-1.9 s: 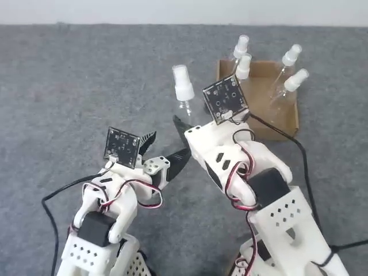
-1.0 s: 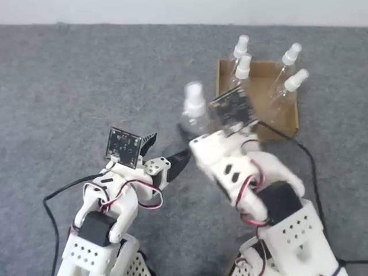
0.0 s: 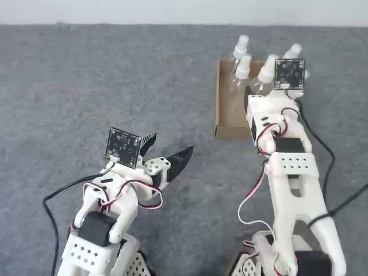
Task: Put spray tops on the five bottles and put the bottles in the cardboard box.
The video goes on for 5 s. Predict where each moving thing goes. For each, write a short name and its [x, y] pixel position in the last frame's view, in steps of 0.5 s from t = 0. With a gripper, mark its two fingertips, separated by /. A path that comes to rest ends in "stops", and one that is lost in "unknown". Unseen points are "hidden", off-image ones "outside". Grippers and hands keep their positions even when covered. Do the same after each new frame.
clear spray bottle: [260, 90] [257, 92] [256, 97] [257, 98] [257, 98] [256, 98] hidden hidden hidden hidden [268, 103]
left gripper: [156, 133]/[193, 146] [156, 133]/[193, 146] [156, 135]/[193, 147] [156, 135]/[193, 147] [156, 135]/[193, 147] [156, 135]/[193, 147] [156, 135]/[193, 147] [156, 135]/[193, 147] [153, 133]/[190, 145] [146, 129]/[183, 138] [141, 125]/[176, 132]
right gripper: [247, 86]/[276, 89] [245, 89]/[273, 91] [243, 96]/[270, 98] [244, 97]/[271, 98] [245, 97]/[272, 99] [244, 98]/[275, 99] [245, 98]/[287, 98] [247, 96]/[288, 96] [251, 90]/[292, 91] [255, 92]/[298, 93] [254, 128]/[296, 124]

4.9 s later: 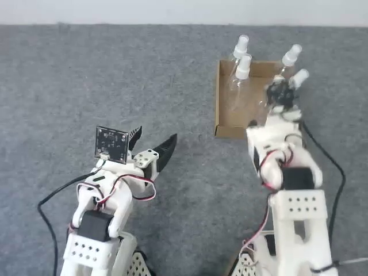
left gripper: [141, 126]/[177, 133] [137, 120]/[174, 128] [124, 130]/[163, 137] [104, 141]/[136, 142] [102, 161]/[113, 162] [94, 168]/[100, 167] stops
right gripper: [254, 120]/[297, 117] [254, 160]/[295, 151] [266, 169]/[304, 161] [270, 176]/[292, 171] [273, 181]/[283, 178] stops

